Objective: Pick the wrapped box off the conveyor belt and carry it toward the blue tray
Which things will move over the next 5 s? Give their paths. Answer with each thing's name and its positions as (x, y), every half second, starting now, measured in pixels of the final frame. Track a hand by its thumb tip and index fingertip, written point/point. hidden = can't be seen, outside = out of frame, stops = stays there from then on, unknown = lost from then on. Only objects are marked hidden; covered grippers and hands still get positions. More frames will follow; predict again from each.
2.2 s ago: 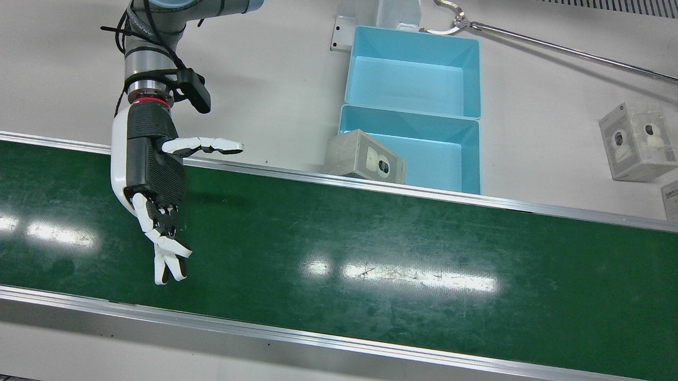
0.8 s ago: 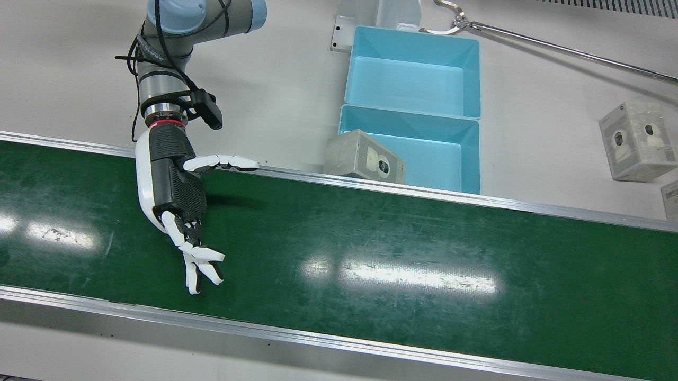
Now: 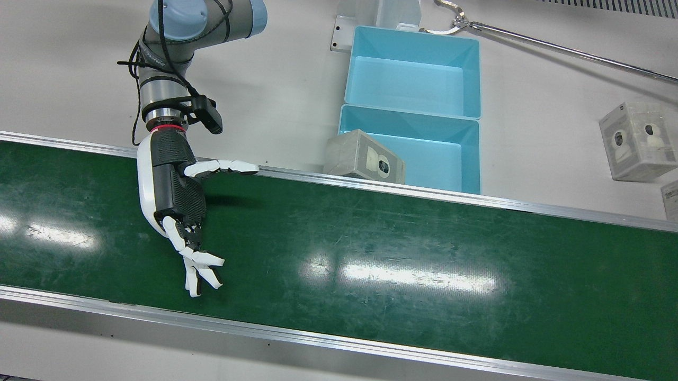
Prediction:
plastic-wrapped grey box: hidden hidden hidden hidden (673, 303) (665, 301) (656, 298) (642, 290) (633, 286) (621, 281) (601, 277)
five-fingered robot hand: (258, 169)/(224, 262) (258, 170)/(222, 265) (257, 170)/(220, 268) (257, 170)/(221, 268) (257, 170)/(221, 268) (252, 175)/(215, 268) (247, 179)/(209, 269) (266, 160)/(233, 271) (267, 160)/(235, 268) (265, 165)/(231, 274) (264, 168)/(230, 276)

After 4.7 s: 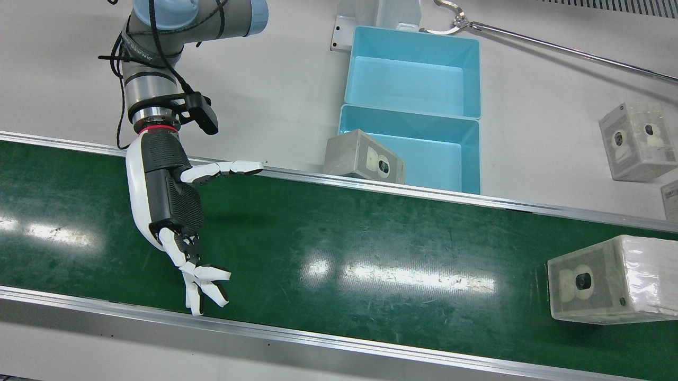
plastic-wrapped grey box: (617, 279) (593, 275) (566, 272) (537, 268) (519, 266) (498, 263) (471, 259) (444, 255) (410, 249) (375, 244) (341, 239)
five-fingered robot hand: (264, 167)/(230, 276) (264, 168)/(230, 276) (264, 170)/(231, 277) (265, 173)/(232, 278) (265, 172)/(232, 279) (266, 170)/(232, 279) (265, 171)/(231, 280) (264, 171)/(230, 280) (268, 173)/(233, 284) (274, 176)/(237, 287) (279, 178)/(241, 291)

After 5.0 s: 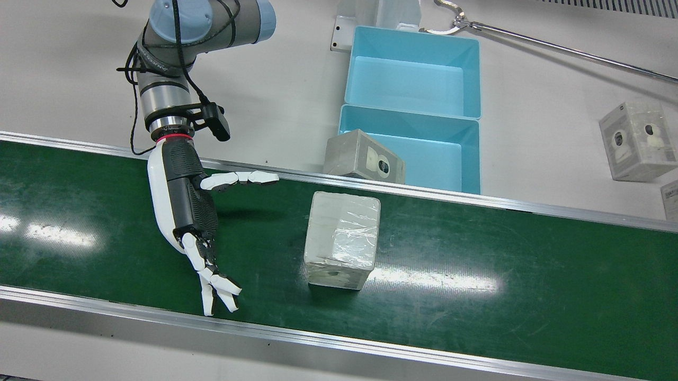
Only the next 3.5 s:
plastic-wrapped grey box: (342, 239) (318, 236) (293, 234) (270, 230) (295, 212) (320, 193) (373, 161) (461, 111)
five-fingered robot hand: (279, 178)/(240, 291) (280, 180)/(244, 291) (281, 183)/(247, 290) (282, 185)/(251, 289) (295, 175)/(278, 257) (308, 165)/(305, 224) (350, 139)/(362, 186) (429, 93)/(455, 142)

